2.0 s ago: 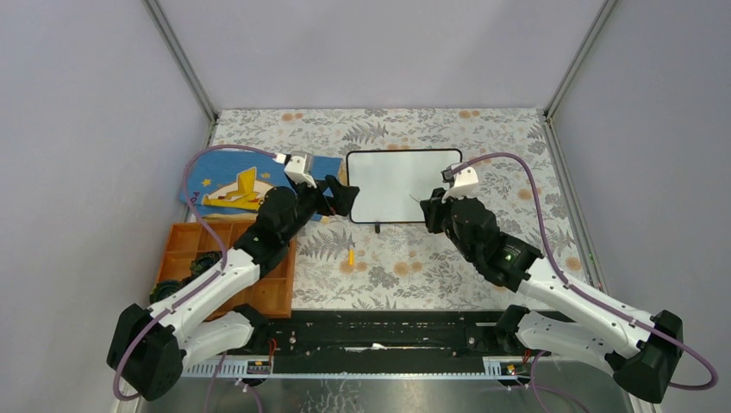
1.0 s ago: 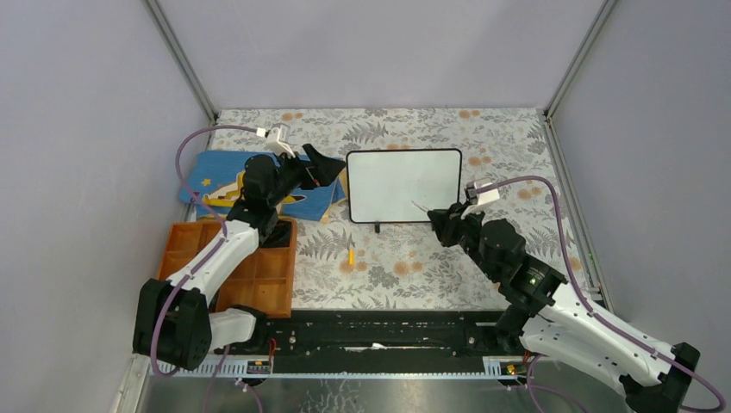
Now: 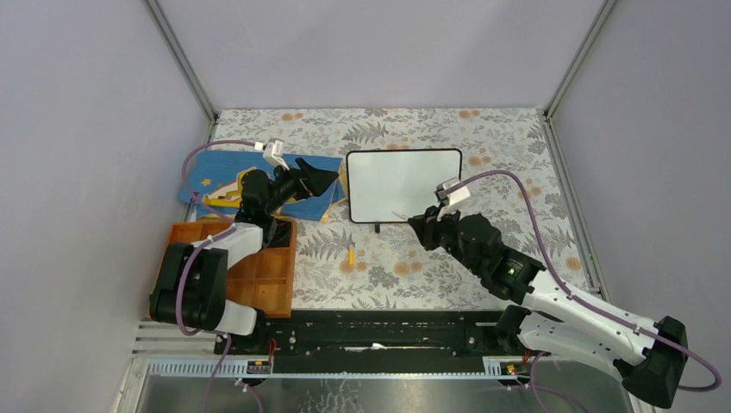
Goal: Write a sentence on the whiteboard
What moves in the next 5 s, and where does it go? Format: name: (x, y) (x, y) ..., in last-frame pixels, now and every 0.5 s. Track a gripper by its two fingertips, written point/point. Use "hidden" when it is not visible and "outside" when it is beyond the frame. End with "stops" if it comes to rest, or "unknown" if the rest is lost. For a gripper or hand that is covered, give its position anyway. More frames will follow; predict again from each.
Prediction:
white marker pen: (408, 220) (394, 213) (397, 210) (393, 209) (381, 201) (376, 197) (373, 195) (373, 190) (373, 183) stops
robot's left gripper: (320, 171)/(336, 170) (331, 176)/(343, 176) (341, 177)/(350, 179) (351, 187)/(360, 191) (351, 189)/(358, 192) stops
robot's right gripper: (410, 219)/(413, 217) (395, 212)/(398, 210) (398, 209)/(402, 207) (394, 210)/(397, 209) (381, 199)/(384, 198) (375, 194)/(379, 193) (372, 193)/(376, 191) (370, 189)/(373, 187) (371, 181)/(375, 179) stops

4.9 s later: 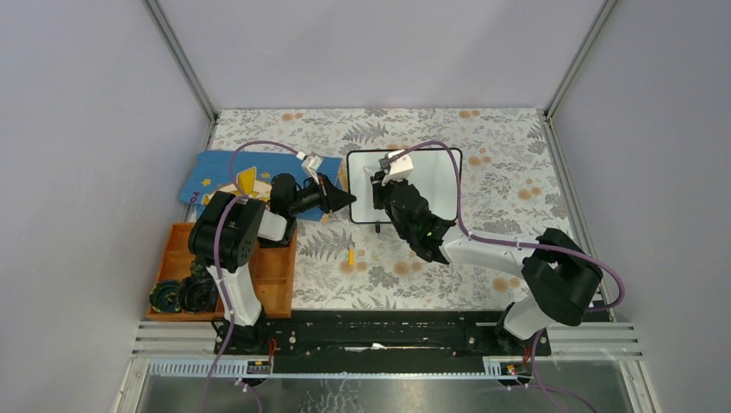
white marker pen: (376, 179) (378, 182) (381, 183) (383, 180) (383, 180) (379, 188) (377, 196) (386, 190) stops
robot's right gripper: (373, 177)/(377, 176) (376, 182)/(379, 181) (379, 180)/(383, 179) (383, 177)/(387, 176) (382, 177)/(385, 176) (378, 184)/(381, 183) (375, 194)/(378, 193) (388, 188)/(391, 187) stops

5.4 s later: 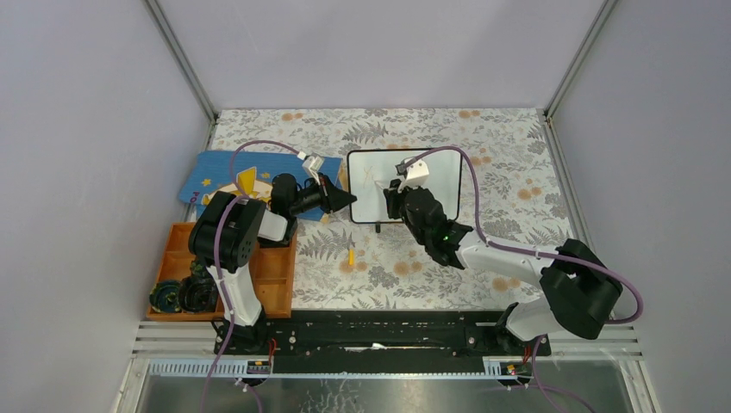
white marker pen: (387, 191) (391, 189) (387, 186) (388, 184) (394, 183) (396, 183) (395, 185) (396, 189) (399, 190) (402, 189) (402, 185)
robot's right gripper: (386, 189)/(390, 189) (390, 187)/(393, 186) (387, 183)/(391, 183) (383, 184)/(387, 183) (397, 179)/(401, 178) (395, 181)/(398, 181) (394, 184)/(397, 183) (395, 188)/(398, 187) (400, 190)/(403, 190) (402, 187)/(405, 186) (401, 182)/(404, 181)

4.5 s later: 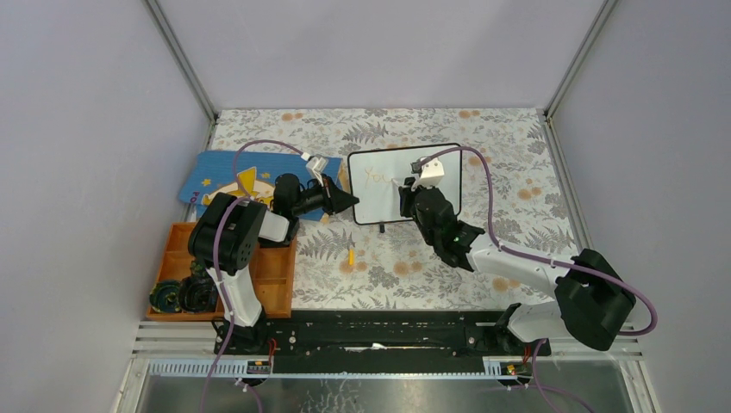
white marker pen: (402, 189) (402, 185) (412, 183) (418, 183) (415, 179) (413, 176) (409, 177) (411, 180) (415, 185) stops
robot's right gripper: (402, 187)/(405, 187) (401, 182)/(404, 181) (412, 180)/(416, 180) (418, 180)/(421, 180) (415, 176)/(419, 176) (413, 173)/(417, 173) (407, 174)/(411, 174) (408, 184)/(411, 184) (414, 186)/(417, 186) (420, 185)/(424, 185) (418, 181)/(422, 181)

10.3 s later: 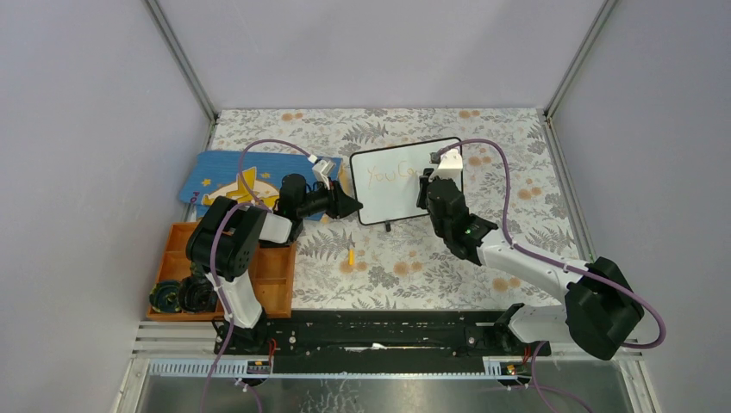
white marker pen: (424, 179) (425, 182) (423, 177) (424, 174) (424, 173) (427, 178) (432, 175) (441, 170) (443, 167) stops
robot's right gripper: (423, 180)/(427, 180) (424, 184)/(428, 184) (422, 178)/(426, 178) (423, 175)/(427, 175) (424, 174)/(427, 174) (426, 179)/(430, 179) (432, 180)/(436, 180) (443, 171)/(447, 171) (441, 165)/(445, 165) stops

